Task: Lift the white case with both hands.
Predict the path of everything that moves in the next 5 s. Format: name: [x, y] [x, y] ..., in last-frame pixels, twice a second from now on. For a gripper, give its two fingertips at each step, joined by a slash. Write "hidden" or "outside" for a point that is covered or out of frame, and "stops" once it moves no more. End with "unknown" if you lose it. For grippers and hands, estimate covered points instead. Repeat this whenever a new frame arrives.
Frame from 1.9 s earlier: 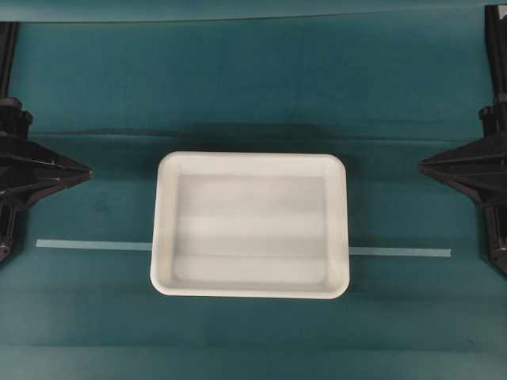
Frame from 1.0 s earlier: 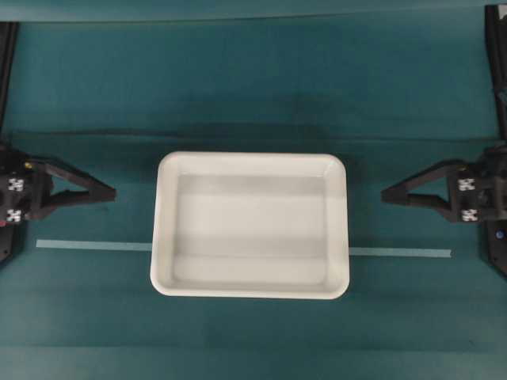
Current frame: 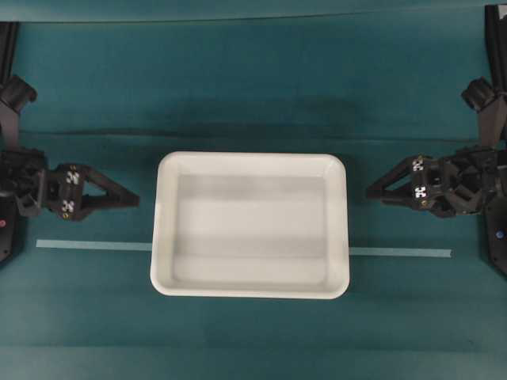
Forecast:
white rectangular case: [250, 225] [250, 225] [250, 225] [250, 225] [251, 225] [254, 224] [257, 224] [258, 211] [261, 188] [266, 154] [268, 126]
robot's left gripper: [137, 199]/[149, 204] [139, 211]/[157, 217] [156, 217]/[175, 224] [164, 217]/[184, 225] [165, 218]/[183, 224] [171, 221]/[174, 222] [177, 220]/[180, 220] [168, 205]/[172, 205] [164, 186]/[168, 186] [161, 156]/[165, 155] [143, 120]/[147, 118]
robot's right gripper: [360, 189]/[380, 196] [349, 193]/[374, 200] [334, 204]/[360, 212] [318, 204]/[344, 211] [319, 212]/[340, 220] [328, 218]/[334, 220] [334, 217]/[340, 219] [343, 202]/[348, 206] [353, 176]/[359, 180] [379, 126]/[385, 131] [397, 110]/[402, 115]

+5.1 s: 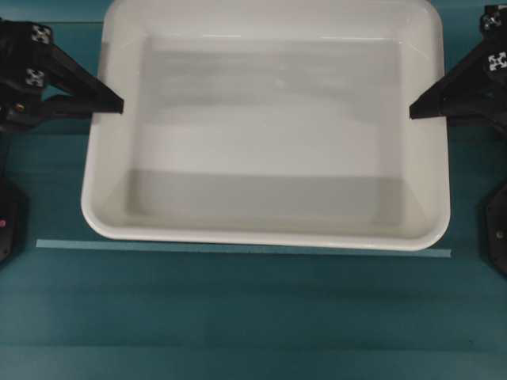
white rectangular case: [269, 121] [270, 115] [270, 114] [268, 149] [266, 187] [260, 205] [257, 219] [251, 226] stops
robot's left gripper: [140, 114]/[143, 112] [136, 104]/[139, 102] [138, 104]/[141, 102] [149, 127]/[153, 126] [165, 179]/[169, 178] [161, 200]/[165, 200] [162, 218]/[165, 218] [157, 225]/[161, 225] [156, 227]/[160, 227] [161, 226]/[164, 227] [159, 227]/[165, 227]
robot's right gripper: [399, 109]/[404, 115] [404, 107]/[409, 113] [405, 108]/[410, 114] [388, 140]/[395, 144] [368, 186]/[373, 188] [353, 202]/[358, 203] [340, 215]/[346, 216] [335, 221]/[341, 222] [332, 224]/[338, 225] [333, 224]/[339, 224] [327, 220]/[350, 224]

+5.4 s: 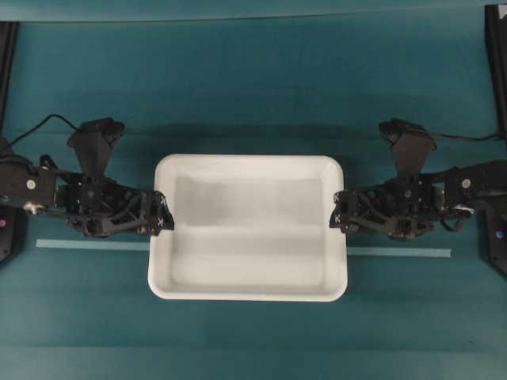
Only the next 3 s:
robot's left gripper: [146, 228]/[185, 229] [156, 223]/[190, 226] [152, 199]/[175, 216] [131, 173]/[137, 210] [107, 155]/[100, 205] [79, 146]/[60, 206] [71, 143]/[50, 204]
robot's right gripper: [322, 222]/[355, 226] [322, 216]/[356, 221] [332, 185]/[358, 179] [361, 164]/[375, 133] [412, 155]/[415, 107] [452, 154]/[449, 99] [463, 158]/[458, 101]

